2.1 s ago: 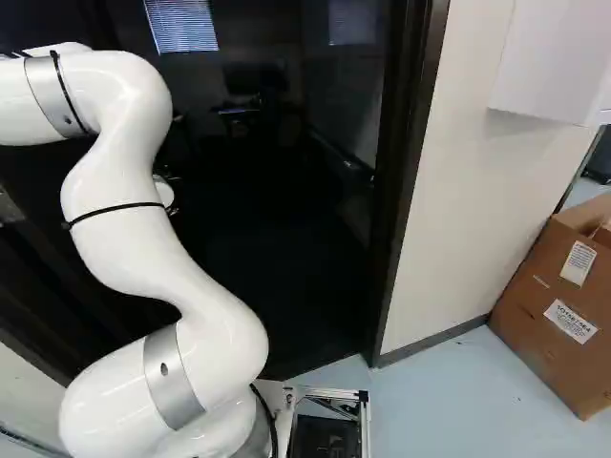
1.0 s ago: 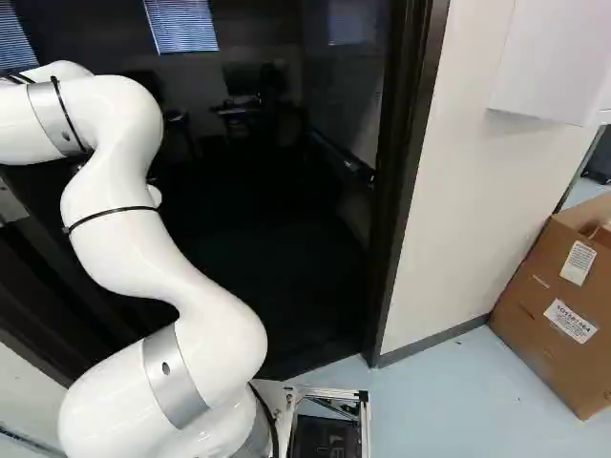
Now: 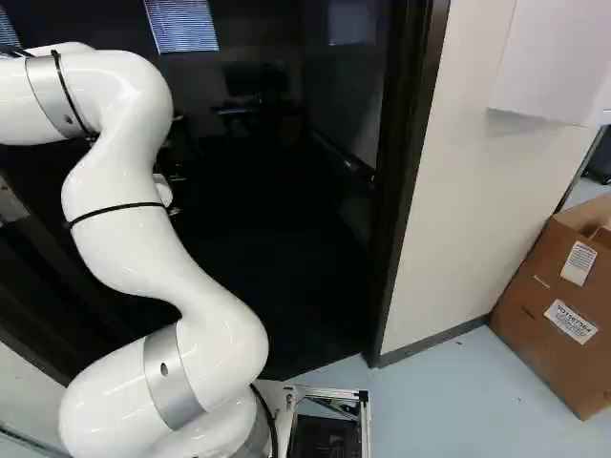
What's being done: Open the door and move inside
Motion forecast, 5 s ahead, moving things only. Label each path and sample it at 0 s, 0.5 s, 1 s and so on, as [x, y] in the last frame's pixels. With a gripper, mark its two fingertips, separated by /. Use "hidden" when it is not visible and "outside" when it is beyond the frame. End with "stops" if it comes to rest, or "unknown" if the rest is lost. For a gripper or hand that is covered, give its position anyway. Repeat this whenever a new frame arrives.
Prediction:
robot gripper: [160, 172]/[183, 172] [171, 173]/[194, 173] [181, 174]/[205, 174] [190, 175]/[215, 175] [198, 177]/[224, 177] [206, 178]/[233, 178] [216, 181]/[244, 181] [223, 183]/[252, 183] stops

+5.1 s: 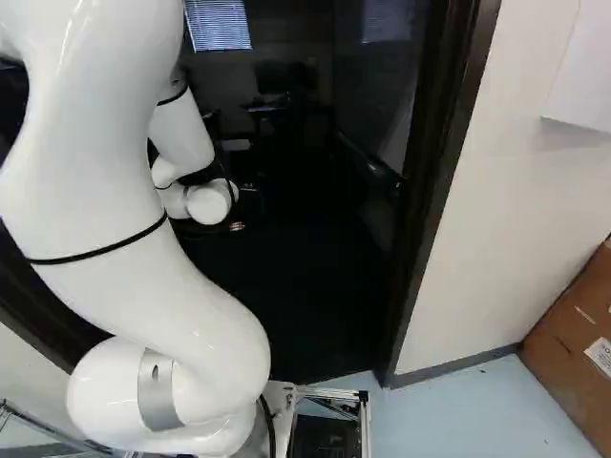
dark door: [50, 212] [53, 224] [53, 239] [49, 260] [46, 280] [46, 294] [46, 308] [45, 323] [44, 343] [42, 362] [40, 379]

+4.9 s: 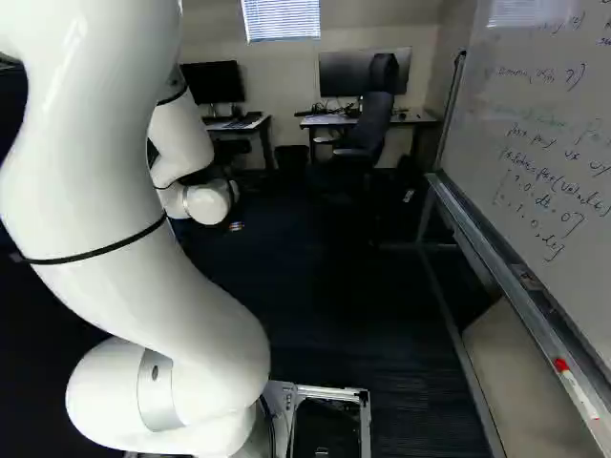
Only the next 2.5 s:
dark door: [40, 377] [39, 385] stops
robot gripper: [226, 183]/[256, 183] [226, 183]/[256, 183] [226, 183]/[256, 183] [227, 184]/[257, 184] [232, 189]/[264, 189] [240, 200]/[276, 200]

